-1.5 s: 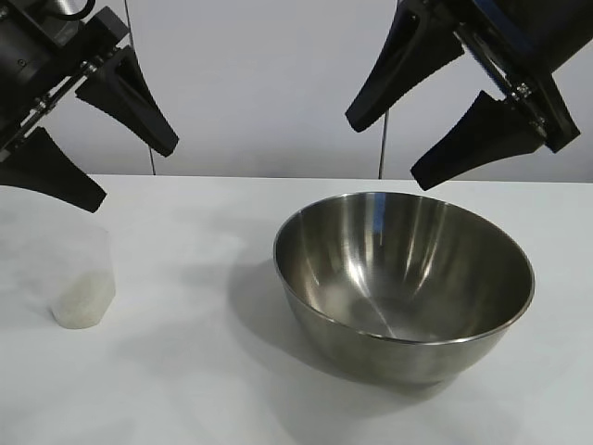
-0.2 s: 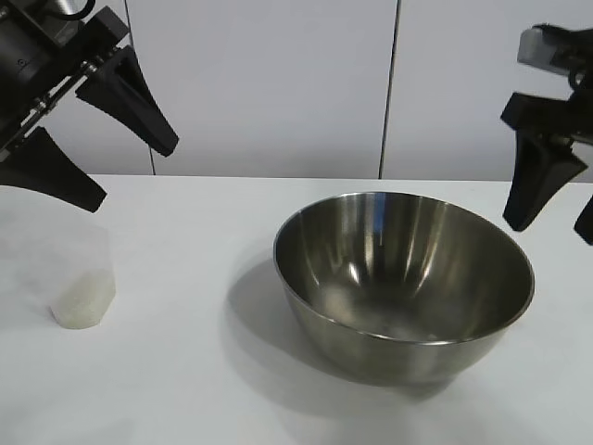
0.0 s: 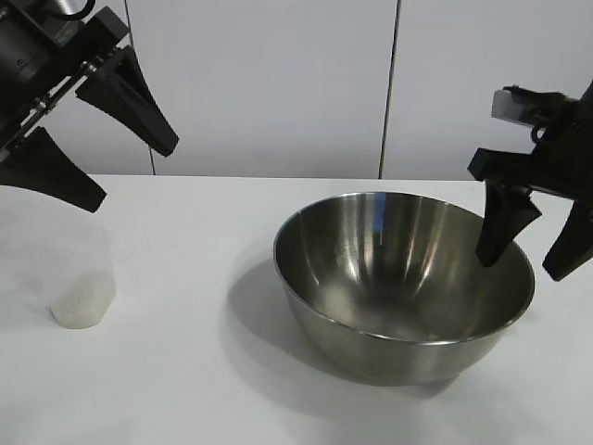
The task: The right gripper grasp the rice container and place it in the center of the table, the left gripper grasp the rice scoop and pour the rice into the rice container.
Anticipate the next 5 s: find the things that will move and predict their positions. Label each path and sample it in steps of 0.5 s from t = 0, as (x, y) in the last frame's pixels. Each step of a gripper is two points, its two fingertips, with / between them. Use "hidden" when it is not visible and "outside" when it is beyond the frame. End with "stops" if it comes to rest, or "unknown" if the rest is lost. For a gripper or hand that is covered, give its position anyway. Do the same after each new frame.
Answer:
stainless steel bowl: (404, 286) (368, 276) (332, 266) (269, 241) (252, 270) (248, 266) stops
robot's right gripper: (502, 268)/(547, 277) (476, 302)/(478, 303) (446, 284)/(448, 285) (370, 249)/(371, 250) (356, 280)/(358, 280) (328, 258)/(354, 265) (346, 207)/(381, 217) (574, 82)/outside outside stops

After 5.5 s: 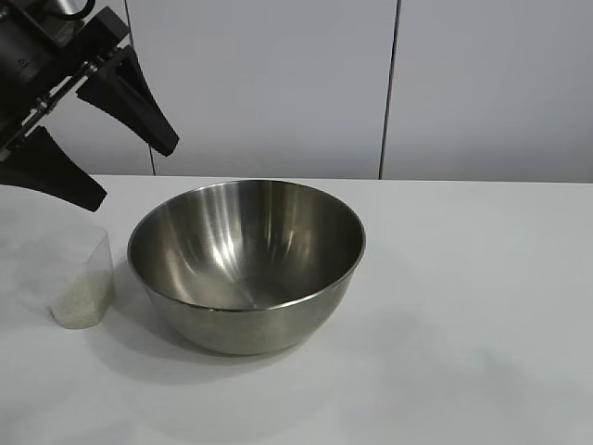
robot's left gripper: (121, 197)/(168, 160) (121, 197)/(168, 160) (122, 179)/(168, 147) (62, 48)/(108, 38) outside outside outside outside/(3, 309) outside/(9, 298) outside/(12, 287) outside/(26, 272)

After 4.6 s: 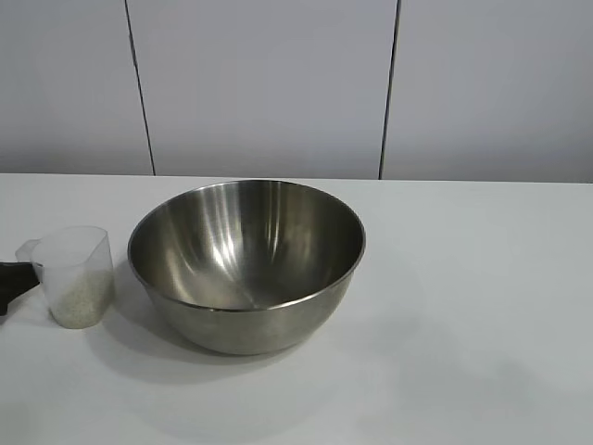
clear plastic rice scoop: (71, 275) (61, 274) (51, 273) (57, 193) (118, 168) (177, 147) (202, 142) (197, 116) (195, 101) (177, 73) (101, 130)
white rice: (83, 300) (72, 299) (61, 298) (67, 218) (121, 187) (172, 160) (205, 182) (229, 238) (248, 286) stops
robot's left gripper: outside/(21, 283) outside/(23, 271) (8, 267)/(9, 267) (15, 143)/(16, 144) (128, 136)/(129, 137) (184, 90)/(184, 92) (231, 90)/(230, 91) (231, 48)/(231, 49) (222, 36)/(222, 37) (147, 42)/(148, 42) (38, 128)/(39, 128)

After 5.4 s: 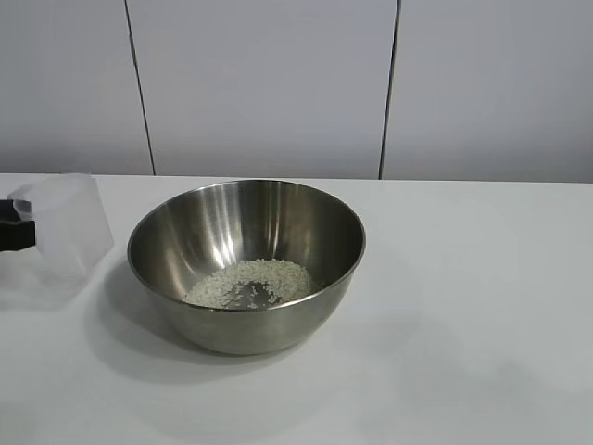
clear plastic rice scoop: (66, 223) (63, 271) (64, 273) stops
robot's left gripper: (19, 219)/(20, 219) (18, 260)/(19, 261) (13, 264)/(23, 266) outside/(10, 307) outside outside outside stops

